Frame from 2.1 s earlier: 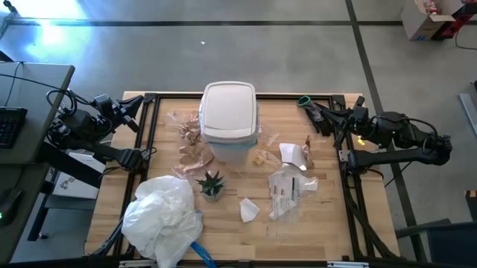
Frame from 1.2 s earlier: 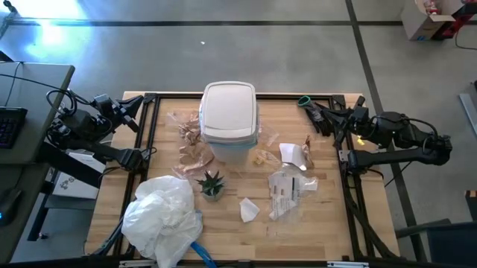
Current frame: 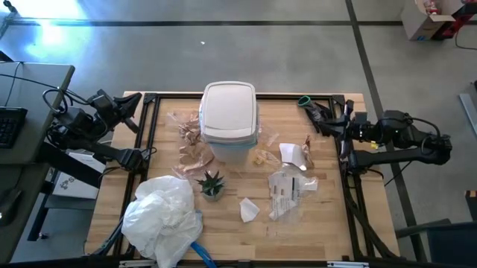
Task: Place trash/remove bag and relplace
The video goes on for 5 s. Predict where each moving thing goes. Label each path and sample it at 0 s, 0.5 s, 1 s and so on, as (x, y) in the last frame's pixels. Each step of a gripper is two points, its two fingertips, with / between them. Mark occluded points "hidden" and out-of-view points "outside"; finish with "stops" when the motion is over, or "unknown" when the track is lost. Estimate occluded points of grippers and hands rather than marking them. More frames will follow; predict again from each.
robot's left gripper: (142, 94)/(142, 94) (143, 95)/(143, 95) (152, 108)/(152, 108) (153, 109)/(153, 109) (160, 112)/(160, 112) (163, 114)/(163, 114) stops
robot's right gripper: (316, 123)/(316, 123) (313, 118)/(313, 118) (305, 117)/(305, 117) (294, 107)/(294, 107) (253, 106)/(253, 106) (233, 132)/(233, 132) (236, 132)/(236, 132) (237, 134)/(237, 134) (232, 132)/(232, 132) (230, 140)/(230, 140) (230, 127)/(230, 127)

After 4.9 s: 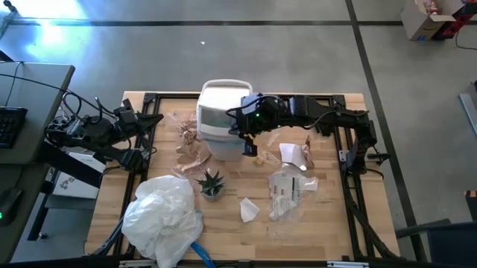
white hinged bin lid: (225, 107) (225, 101) (225, 97) stops
small yellow wrapper: (260, 158) (260, 158) (260, 158) (260, 158) hidden hidden (250, 161) (241, 142) (227, 109) (229, 114) (231, 118)
robot's left gripper: (164, 116)/(164, 116) (165, 117)/(165, 117) (166, 122)/(166, 122) (167, 126)/(167, 126) stops
robot's right gripper: (230, 132)/(230, 132) (248, 111)/(248, 111) (280, 143)/(280, 143) (255, 170)/(259, 164) (254, 164)/(258, 159) (255, 161)/(255, 161) (251, 174)/(251, 174) (234, 128)/(234, 128) (227, 114)/(227, 113) (236, 116)/(240, 109) (266, 152)/(270, 146)

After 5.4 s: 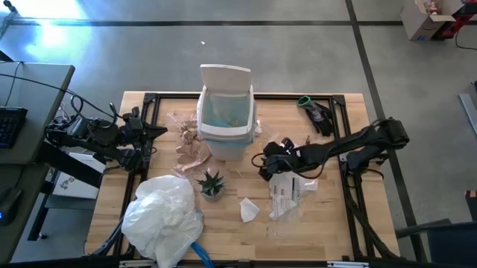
white hinged bin lid: (225, 97) (225, 97) (225, 97) (225, 97) (225, 97) (225, 97) (225, 97) (225, 97) (225, 97) (225, 97) (250, 114)
clear plastic scrap: hidden hidden hidden hidden (259, 136) (235, 119) (223, 109) (225, 113) (228, 119) (230, 121) hidden
robot's right gripper: (261, 159)/(265, 154) (259, 158)/(263, 153) (262, 152)/(262, 152) (259, 162)/(259, 162) (260, 148)/(260, 148) (236, 111)/(236, 111) (226, 108)/(226, 108) (232, 118)/(236, 109) (229, 122)/(231, 113) (232, 110)/(235, 103) (251, 134)/(255, 128)

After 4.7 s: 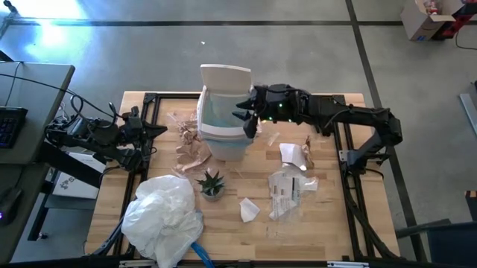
white trash bin with blue liner: (226, 124) (233, 131) (243, 132) (245, 133) (245, 133) (245, 133) (245, 133) (244, 129) (242, 128) (244, 130) (245, 133)
white hinged bin lid: (225, 97) (267, 126) (287, 173) (287, 173) (287, 173) (287, 173) (286, 172) (286, 171) (286, 172) (287, 174) (289, 177)
clear plastic bag with label: (287, 194) (287, 194) (284, 208) stops
robot's left gripper: (168, 129)/(168, 129) (168, 129)/(168, 129) (168, 129)/(168, 129) (176, 127)/(176, 127) (201, 120)/(202, 120) (215, 110)/(215, 110) (212, 95)/(212, 95) (217, 105)/(217, 105) (218, 106)/(218, 106) (220, 109)/(220, 109) (223, 109)/(223, 109)
robot's right gripper: (235, 114)/(238, 108) (255, 142)/(259, 135) (255, 137)/(259, 130) (264, 158)/(267, 151) (264, 156)/(269, 150) (270, 142)/(272, 134) (268, 143)/(269, 136) (262, 137)/(263, 130) (260, 130)/(260, 129) (255, 115)/(255, 115) (256, 110)/(256, 109)

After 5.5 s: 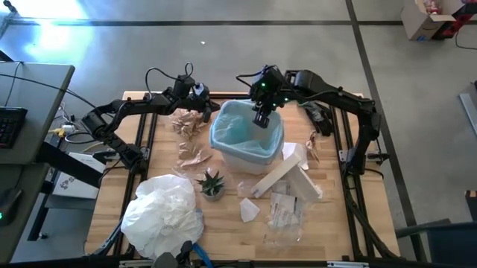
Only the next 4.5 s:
white trash bin with blue liner: (247, 136) (247, 136) (247, 136) (246, 136) (244, 135) (245, 130) (243, 124) (240, 120) stops
robot's left gripper: (222, 108)/(222, 108) (221, 109)/(221, 109) (211, 110)/(211, 110) (219, 115)/(219, 115) (228, 113)/(228, 113) (222, 95)/(222, 95) (204, 89)/(204, 89) (200, 101)/(200, 101) (201, 109)/(201, 109) (206, 125)/(206, 125)
robot's right gripper: (253, 110)/(254, 108) (256, 105)/(259, 99) (270, 142)/(272, 134) (276, 156)/(278, 148) (263, 163)/(266, 156) (251, 164)/(253, 157) (242, 156)/(244, 149) (231, 157)/(233, 149) (244, 171)/(245, 162) (273, 184)/(274, 176)

